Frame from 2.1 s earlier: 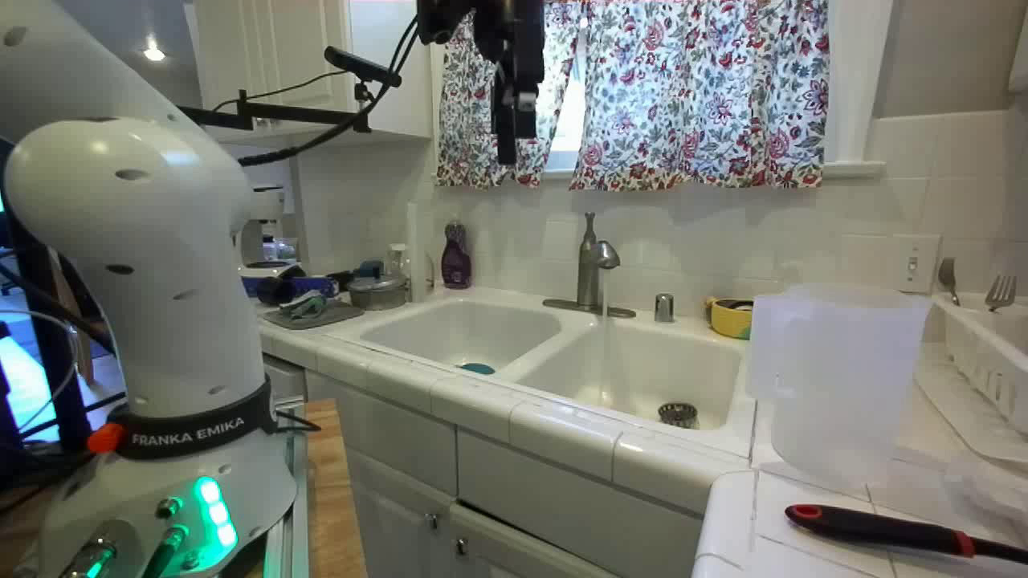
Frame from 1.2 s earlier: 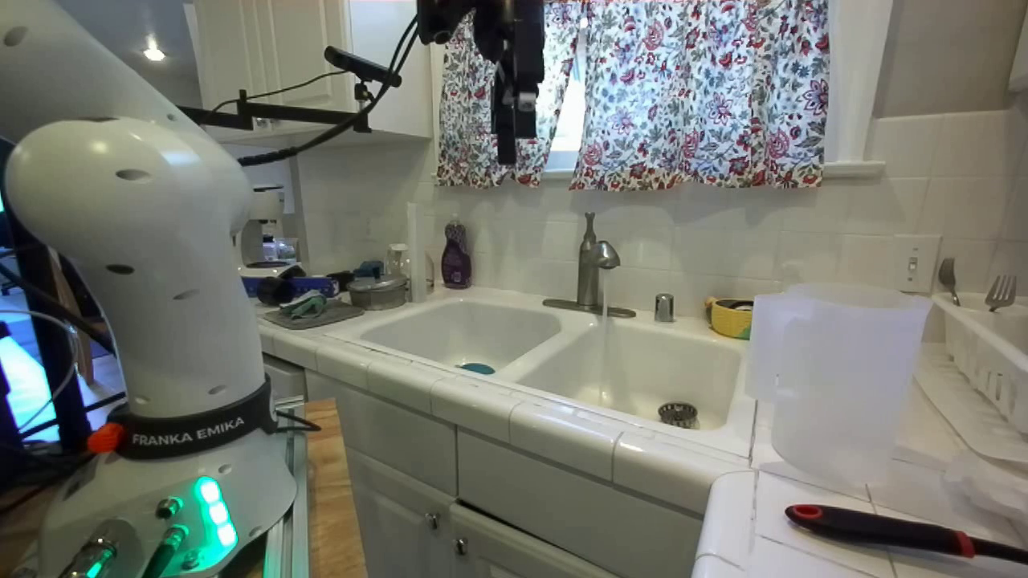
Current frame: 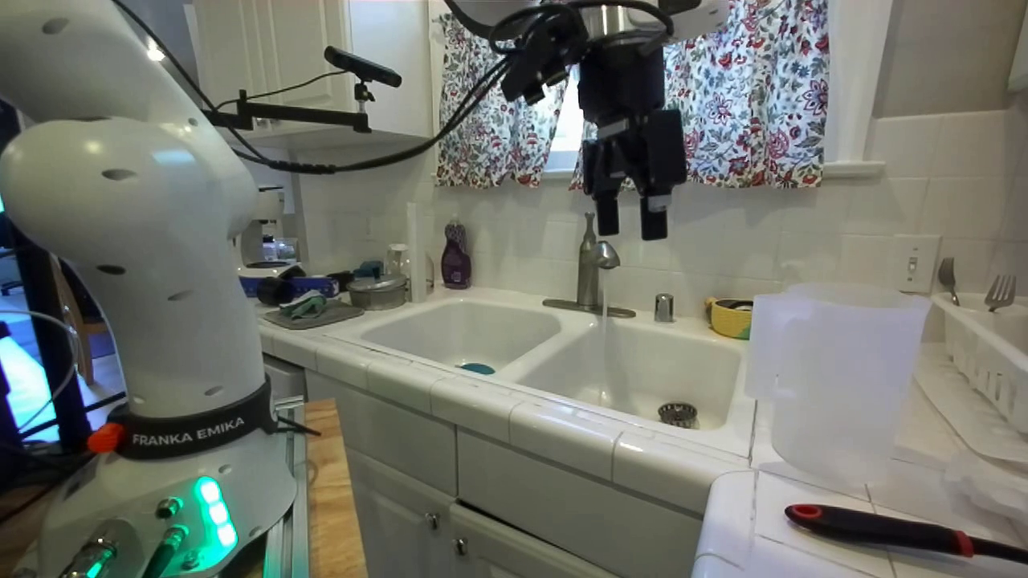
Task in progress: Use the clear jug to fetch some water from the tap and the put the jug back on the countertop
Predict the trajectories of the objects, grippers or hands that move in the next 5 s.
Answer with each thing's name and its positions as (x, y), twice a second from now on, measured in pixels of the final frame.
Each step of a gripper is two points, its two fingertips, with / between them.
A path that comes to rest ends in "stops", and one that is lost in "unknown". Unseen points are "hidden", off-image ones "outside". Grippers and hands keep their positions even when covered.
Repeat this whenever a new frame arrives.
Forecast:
gripper: (655, 239)/(612, 236) (711, 251)/(652, 248) (783, 277)/(711, 271) (821, 279)/(751, 269) (816, 279)/(750, 267) (817, 281)/(751, 269) (825, 301)/(758, 287) (820, 309)/(756, 293) (816, 314)/(763, 299) (812, 325)/(771, 312) (806, 322)/(784, 315)

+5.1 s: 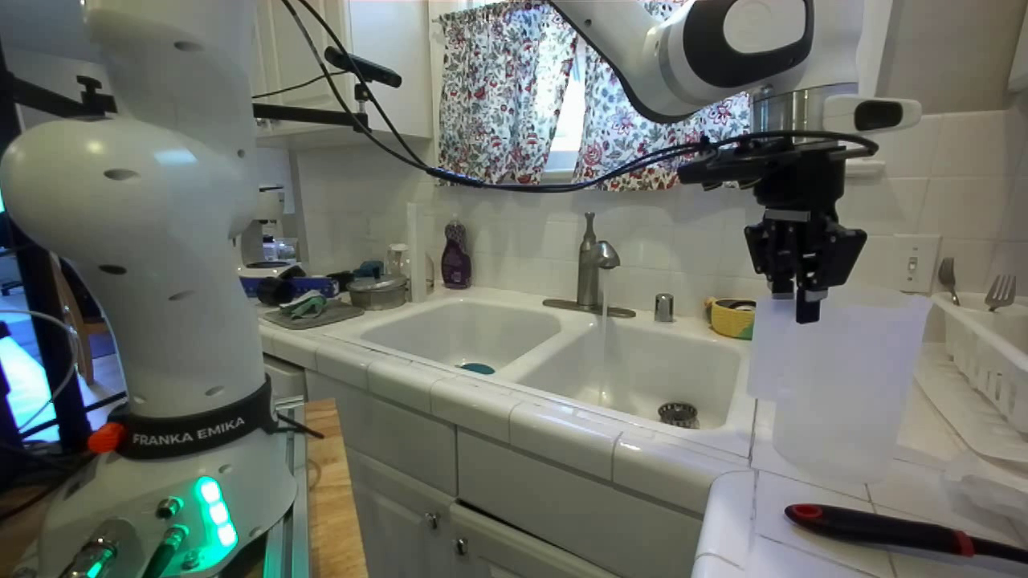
clear plastic jug: (842, 382) (808, 337) (769, 286) (702, 279) (643, 294) (628, 327) (632, 338) (625, 336) (618, 332) stops
gripper: (806, 322)/(785, 315) (799, 304)/(776, 299) (762, 229)/(734, 228) (716, 229)/(689, 228) (666, 248)/(643, 246) (661, 285)/(639, 283) (658, 295)/(638, 294) (648, 294)/(629, 293) (643, 290)/(624, 290) stops

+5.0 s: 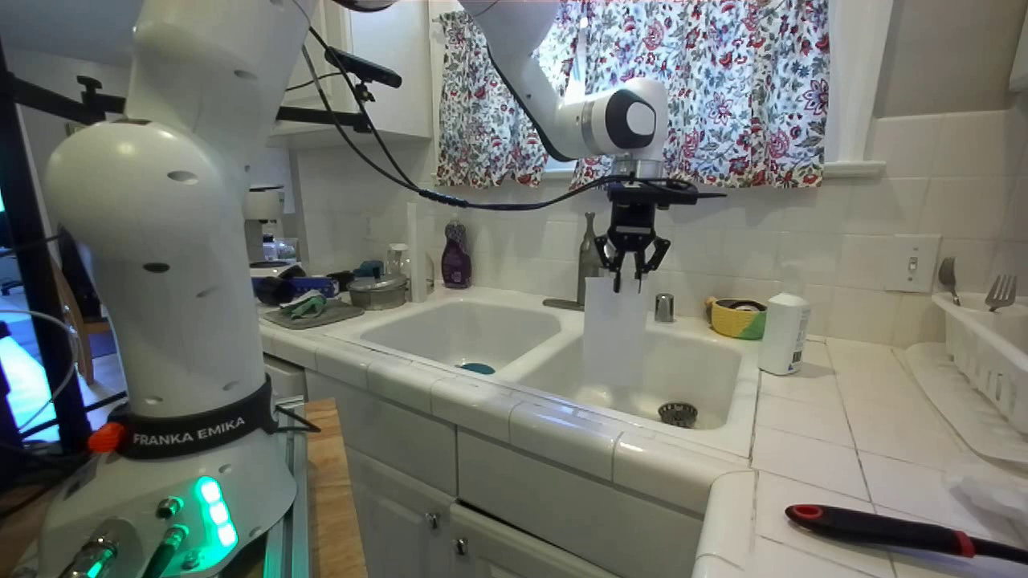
clear plastic jug: (614, 331) (615, 332) (627, 336) (650, 328) (689, 312) (757, 312) (826, 313) (830, 334) (835, 356) (838, 373) (836, 374)
gripper: (636, 292)/(618, 292) (635, 292)/(618, 292) (648, 296)/(630, 295) (673, 291)/(653, 291) (689, 249)/(668, 250) (748, 230)/(721, 232) (809, 253)/(779, 253) (838, 284)/(808, 280) (819, 302)/(794, 294) (812, 325)/(788, 316) (815, 324)/(782, 313)

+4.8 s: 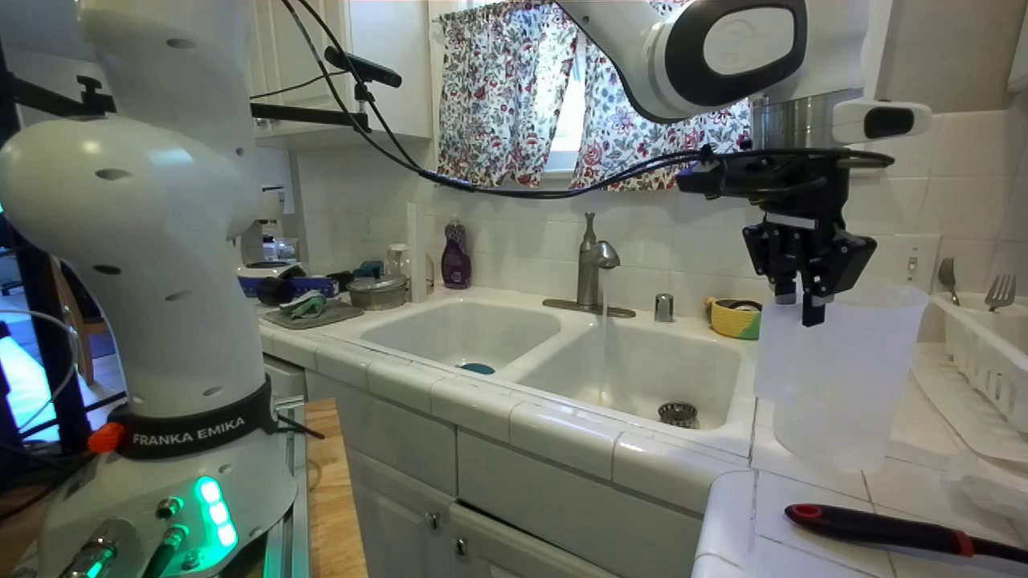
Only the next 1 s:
gripper: (812, 324)/(787, 315) (825, 320)/(771, 303) (818, 258)/(745, 256)

